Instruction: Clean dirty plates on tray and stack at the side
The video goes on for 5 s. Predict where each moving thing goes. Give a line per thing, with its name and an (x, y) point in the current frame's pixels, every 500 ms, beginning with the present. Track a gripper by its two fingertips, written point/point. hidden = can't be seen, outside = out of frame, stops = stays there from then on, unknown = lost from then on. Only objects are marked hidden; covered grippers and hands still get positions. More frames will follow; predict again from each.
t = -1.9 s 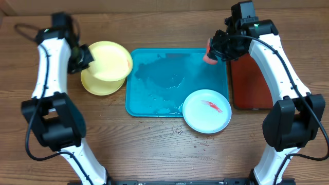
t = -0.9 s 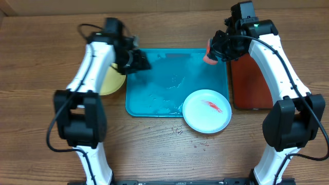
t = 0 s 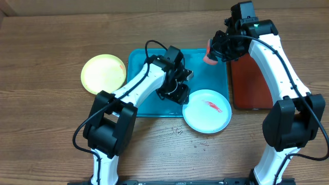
light blue plate: (207, 111) (197, 109) (179, 97) (173, 87) (175, 85) (177, 84) (176, 86) (179, 87) (183, 87) (180, 89) (177, 89)
red sponge with dark scouring side: (211, 52) (211, 52) (211, 54) (211, 56) (203, 65) (192, 81) (186, 86) (190, 87) (196, 87) (194, 91) (185, 93)
robot's left gripper: (178, 98)/(187, 102) (176, 100)/(179, 101) (148, 66)/(159, 70) (150, 91)/(163, 91) (154, 86)/(154, 85) (156, 82)/(156, 82) (157, 82)/(157, 82) (161, 84)/(161, 84) (161, 83)/(161, 83) (159, 82)/(160, 82) (154, 77)/(155, 77)
robot's right gripper: (211, 54)/(211, 54) (211, 54)/(211, 54) (211, 58)/(211, 58) (211, 57)/(211, 57) (206, 59)/(206, 59) (192, 79)/(192, 79) (187, 86)/(187, 86) (177, 94)/(177, 94) (198, 86)/(198, 86) (196, 93)/(196, 93) (186, 94)/(186, 93)

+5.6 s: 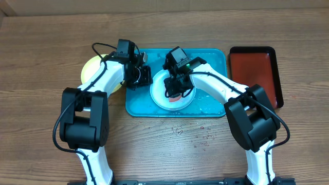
light blue plate: (173, 89) (174, 89) (175, 88) (175, 88) (174, 88) (174, 88) (176, 88) (179, 88) (182, 89) (172, 79) (160, 62)
red sponge with dark scouring side: (174, 94) (173, 94) (173, 82) (186, 87) (180, 91) (164, 89) (182, 86) (192, 87) (190, 86) (209, 71) (223, 64)
robot's left gripper: (152, 83)/(152, 83) (154, 87)/(154, 87) (155, 86)/(155, 86) (155, 86)/(155, 86) (154, 85)/(154, 85) (154, 85)/(154, 85) (157, 86)/(157, 86) (153, 85)/(163, 84) (163, 85)/(164, 85) (155, 79)/(155, 79) (136, 54)/(136, 54)
robot's right gripper: (171, 92)/(171, 92) (170, 93)/(171, 93) (169, 82)/(169, 82) (193, 85)/(193, 85) (180, 90)/(180, 90) (160, 92)/(160, 92) (185, 81)/(186, 81) (196, 88)/(196, 88) (192, 87)/(192, 87) (212, 60)/(212, 61) (225, 59)/(225, 59)

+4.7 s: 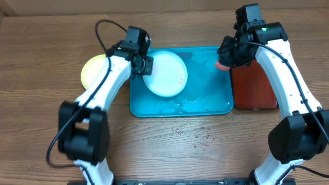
light blue plate: (164, 73) (158, 55) (150, 39) (132, 50) (115, 62) (103, 73) stops
red sponge with dark scouring side: (223, 62) (224, 66) (224, 66) (224, 66) (224, 66) (224, 66) (226, 68) (238, 75) (251, 82) (253, 84) (253, 84)
robot's left gripper: (144, 67)/(144, 67) (138, 50)/(138, 50) (135, 42)/(135, 42) (139, 47)/(139, 47) (87, 69)/(88, 69) (81, 83)/(81, 83) (72, 81)/(92, 68) (119, 58)/(143, 56) (119, 49)/(144, 48) (112, 26)/(141, 25) (112, 26)/(141, 25)
robot's right gripper: (224, 59)/(224, 59) (224, 63)/(224, 63) (225, 63)/(225, 63) (224, 63)/(225, 63) (224, 63)/(225, 63) (225, 63)/(225, 63) (229, 66)/(229, 66) (259, 75)/(260, 75) (250, 69)/(266, 74) (290, 47)/outside (304, 63)/outside

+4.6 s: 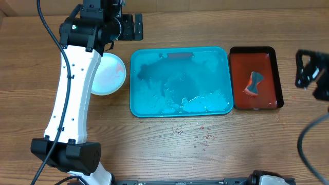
robot's left gripper: (112, 26)/(141, 25) (112, 26)/(141, 25) (112, 26)/(141, 26) (112, 26)/(141, 26) (112, 26)/(141, 26) (104, 28)/(133, 31) (94, 82)/(123, 88) (94, 105)/(122, 108) (93, 107)/(121, 110) stops
robot's right gripper: (295, 55)/outside (308, 55)/outside (250, 86)/(282, 81) (237, 106)/(263, 102) stops

